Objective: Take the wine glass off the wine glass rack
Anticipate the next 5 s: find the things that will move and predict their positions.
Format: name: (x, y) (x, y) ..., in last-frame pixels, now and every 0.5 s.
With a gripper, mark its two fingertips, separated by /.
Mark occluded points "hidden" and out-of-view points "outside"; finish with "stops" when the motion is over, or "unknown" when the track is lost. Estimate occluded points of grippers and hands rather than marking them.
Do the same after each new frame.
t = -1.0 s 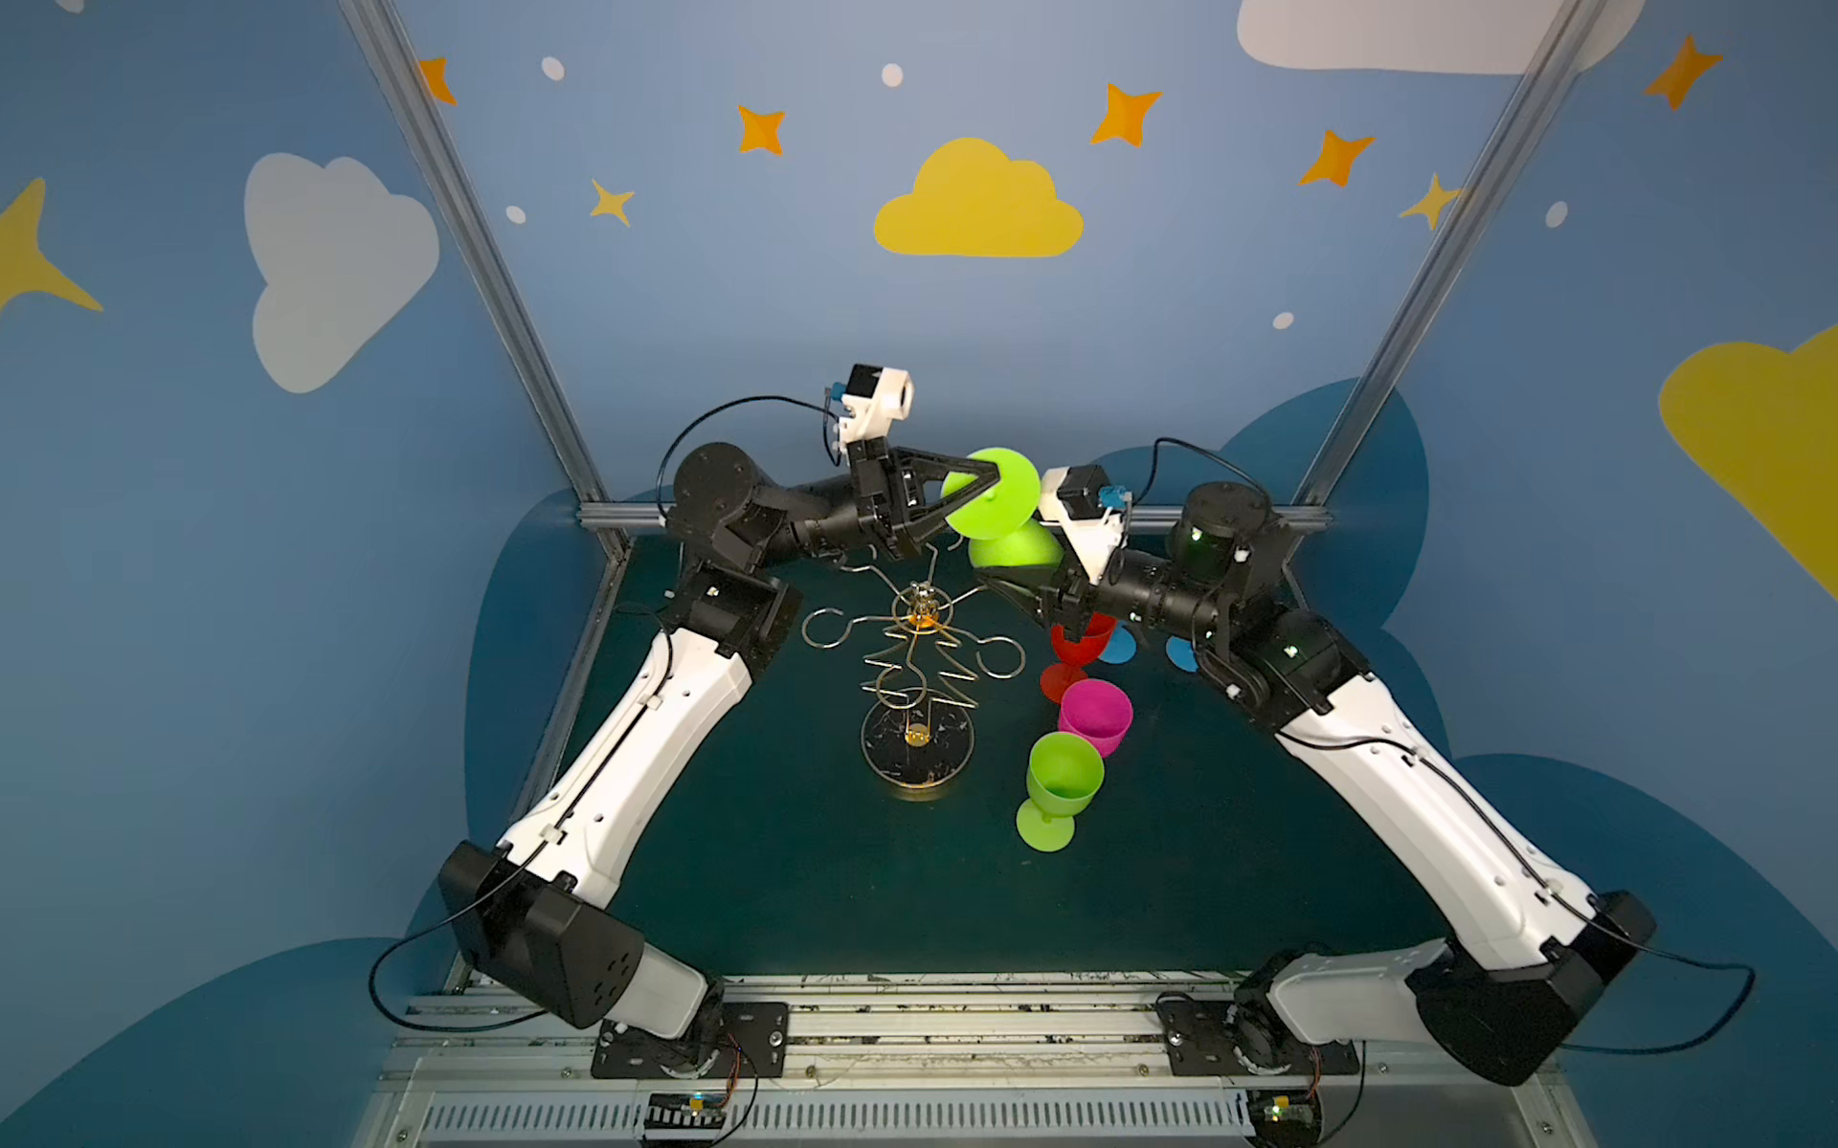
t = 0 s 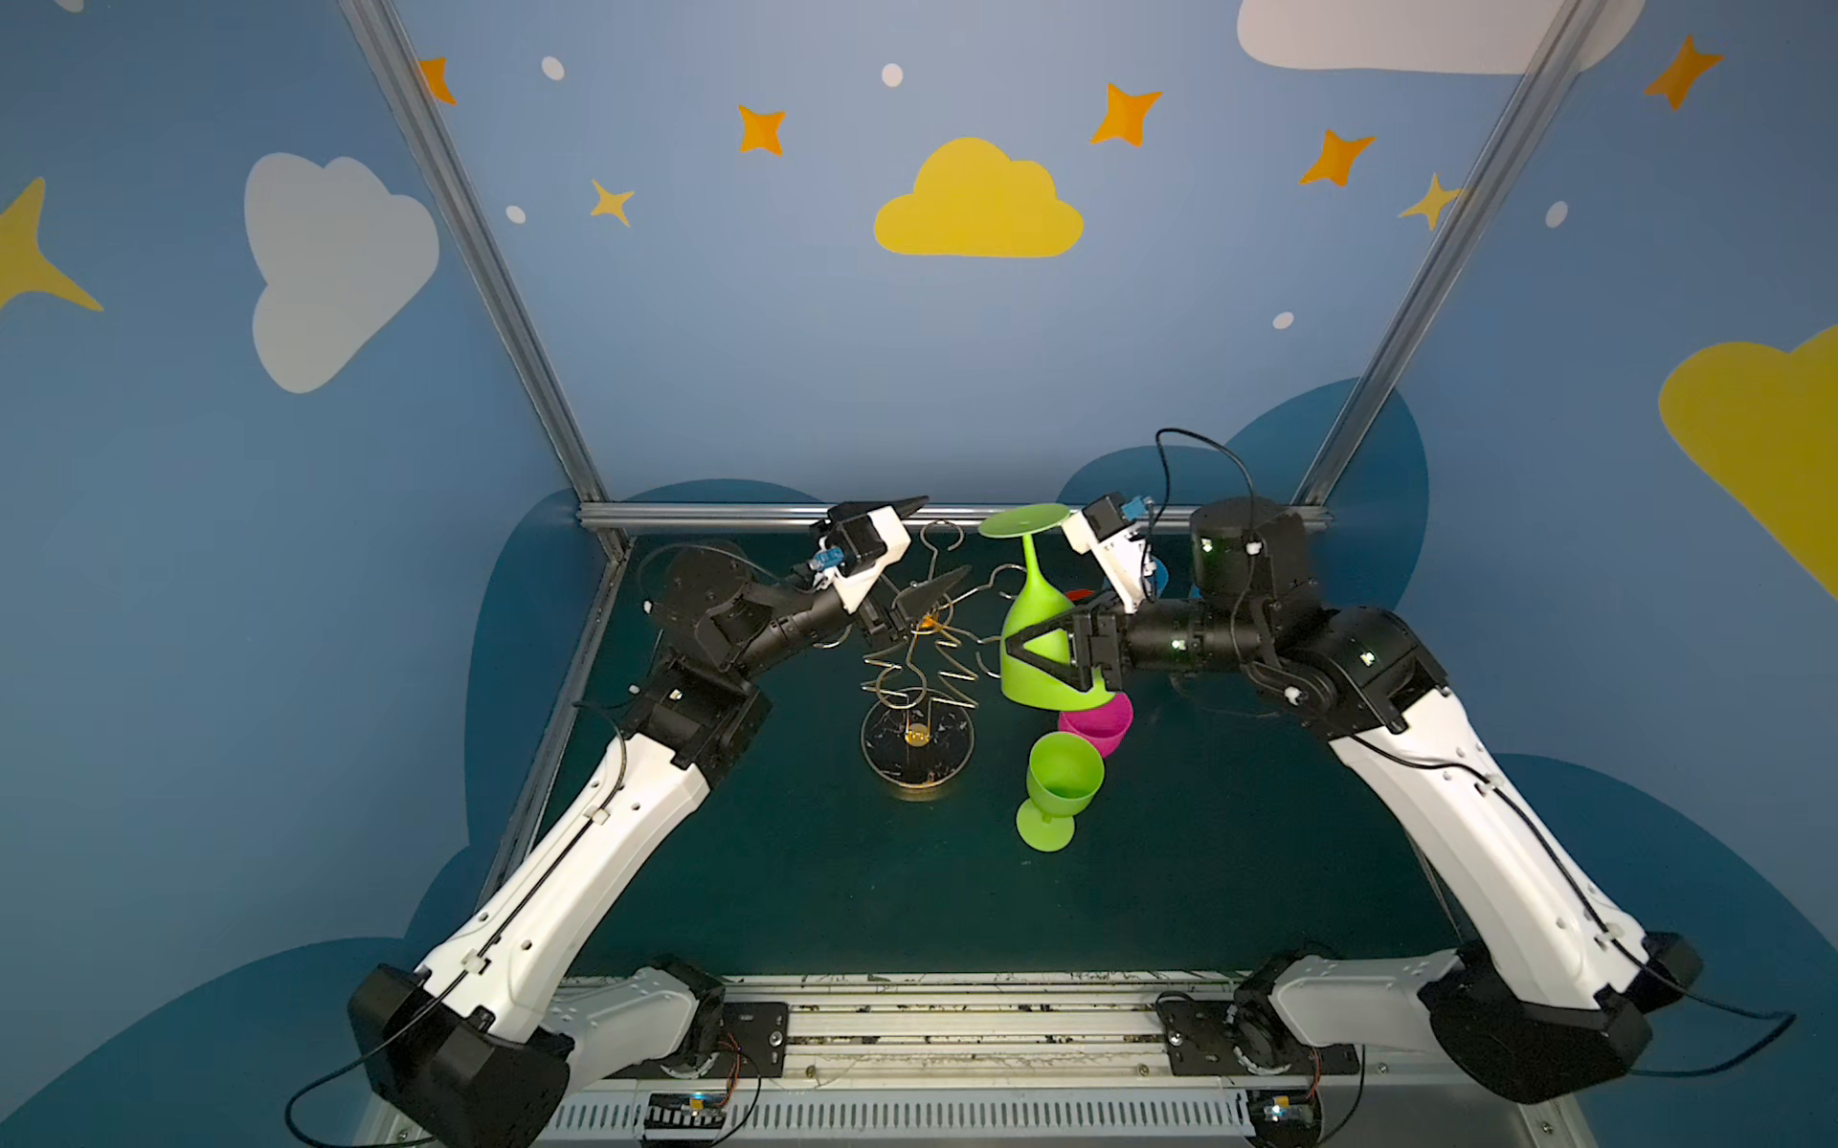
green plastic wine glass: (1048, 629) (1021, 648) (1011, 649) (991, 620) (985, 608) (976, 619) (1005, 677) (990, 831) (974, 856) stops
robot's left gripper: (929, 503)/(965, 564) (948, 525)/(964, 557) (939, 548)/(939, 549) (898, 563)/(899, 563) (890, 562)/(890, 562) (856, 576)/(880, 594) (722, 591)/(813, 616) (657, 609)/(740, 599) (655, 628)/(736, 616) stops
robot's right gripper: (1011, 645)/(1037, 628) (966, 678)/(991, 659) (974, 650)/(1004, 629) (1087, 604)/(1107, 584) (1057, 644)/(1075, 631) (1017, 628)/(1018, 628) (1063, 683)/(1063, 683) (1044, 819)/(1044, 819) (1011, 839)/(1011, 839) (991, 843)/(1008, 831) (1000, 791)/(1058, 754)

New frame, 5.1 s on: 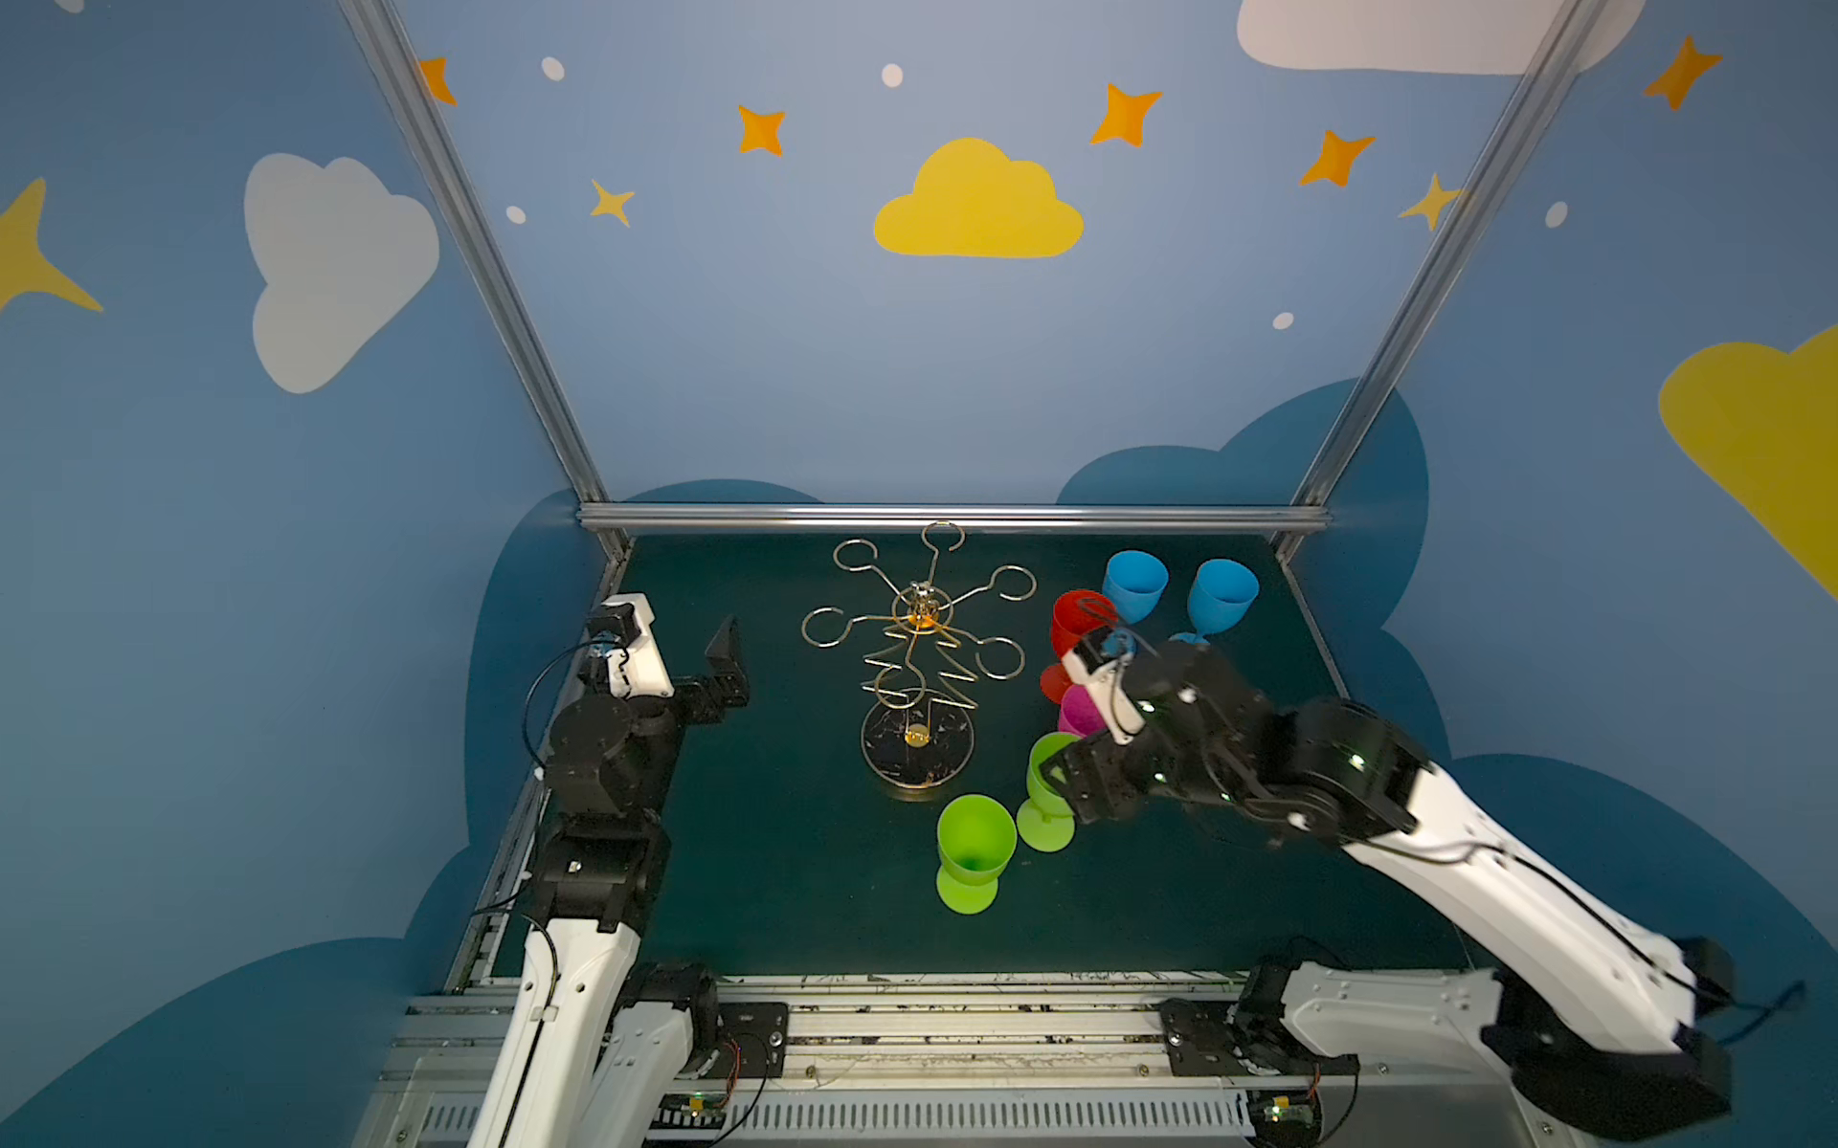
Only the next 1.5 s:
robot's left gripper: (646, 624)/(732, 619) (676, 650)/(753, 645) (695, 690)/(765, 684) (703, 700)/(772, 700)
robot's right gripper: (1040, 774)/(1100, 739) (1160, 678)/(1225, 679) (1182, 705)/(1245, 711) (1170, 702)/(1227, 707)

